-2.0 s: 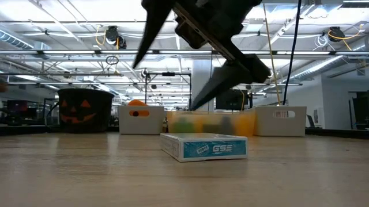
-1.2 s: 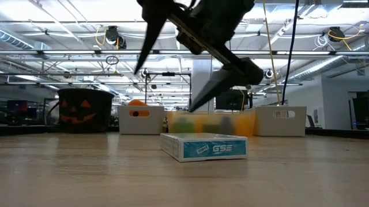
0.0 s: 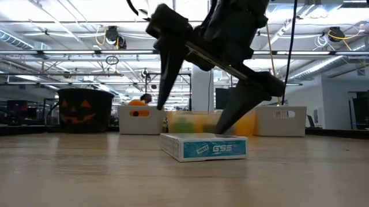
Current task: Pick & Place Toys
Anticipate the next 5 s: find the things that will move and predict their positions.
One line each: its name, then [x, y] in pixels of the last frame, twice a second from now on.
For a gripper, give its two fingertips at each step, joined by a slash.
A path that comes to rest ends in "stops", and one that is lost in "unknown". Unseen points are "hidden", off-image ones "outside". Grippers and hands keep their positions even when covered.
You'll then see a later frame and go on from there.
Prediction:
white and teal playing card box: [204, 146] [202, 147] [220, 146] [238, 146] [255, 144] [273, 143] [284, 142] [286, 142] stops
robot's right gripper: [165, 113]/[219, 136] [167, 122]/[221, 143] [194, 153]/[246, 161] [269, 160]/[305, 144] [248, 122]/[287, 117] [234, 125]/[275, 124] [245, 140]/[288, 137] [250, 138]/[292, 134] [255, 134]/[296, 129] [255, 140]/[295, 134] [261, 149]/[303, 143]

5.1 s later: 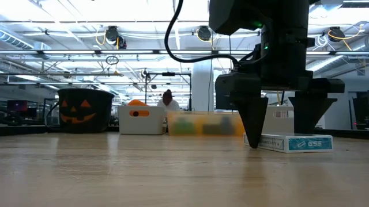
white and teal playing card box: [288, 143] [286, 143] [275, 128] [234, 69] [195, 13] hidden hidden hidden hidden hidden hidden
robot's right gripper: [260, 150]/[302, 144] [260, 150]/[301, 145] [264, 147]/[298, 144] [216, 75]/[245, 87] outside/[194, 14] outside outside outside outside stops

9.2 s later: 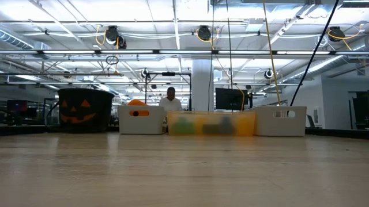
white and teal playing card box: hidden hidden hidden hidden [252, 34] [276, 68] [284, 85] [286, 91] [284, 99] [285, 106] [288, 115]
robot's left gripper: outside outside outside outside outside outside [145, 1]/outside [150, 7]/outside stops
robot's right gripper: outside outside outside outside [246, 38]/[249, 39] [276, 71]/[279, 71] [286, 94]/[289, 94] [282, 95]/[285, 96] [280, 101]/[284, 101] [278, 106]/[282, 106] [286, 122]/[289, 122]

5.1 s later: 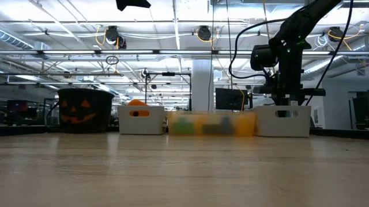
robot's left gripper: [150, 7]/outside [150, 7]/outside [150, 7]/outside [150, 7]/outside [150, 7]/outside outside outside [96, 5]/outside [97, 8]/[97, 7] [94, 17]/[94, 17] [86, 29]/[86, 28]
robot's right gripper: [286, 122]/[289, 122] [284, 122]/[291, 123] [276, 121]/[288, 122] [280, 116]/[294, 117] [282, 107]/[295, 109] [267, 77]/[275, 82] [258, 43]/[260, 44] [260, 27]/[260, 27] [263, 10]/[263, 10] [272, 12]/[272, 12] [281, 21]/[281, 21]

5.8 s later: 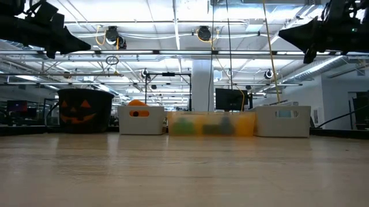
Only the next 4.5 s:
robot's left gripper: [93, 49]/[94, 49] [99, 63]/[99, 62] [99, 68]/[99, 67] stops
robot's right gripper: [279, 33]/[279, 33] [277, 44]/[277, 44] stops

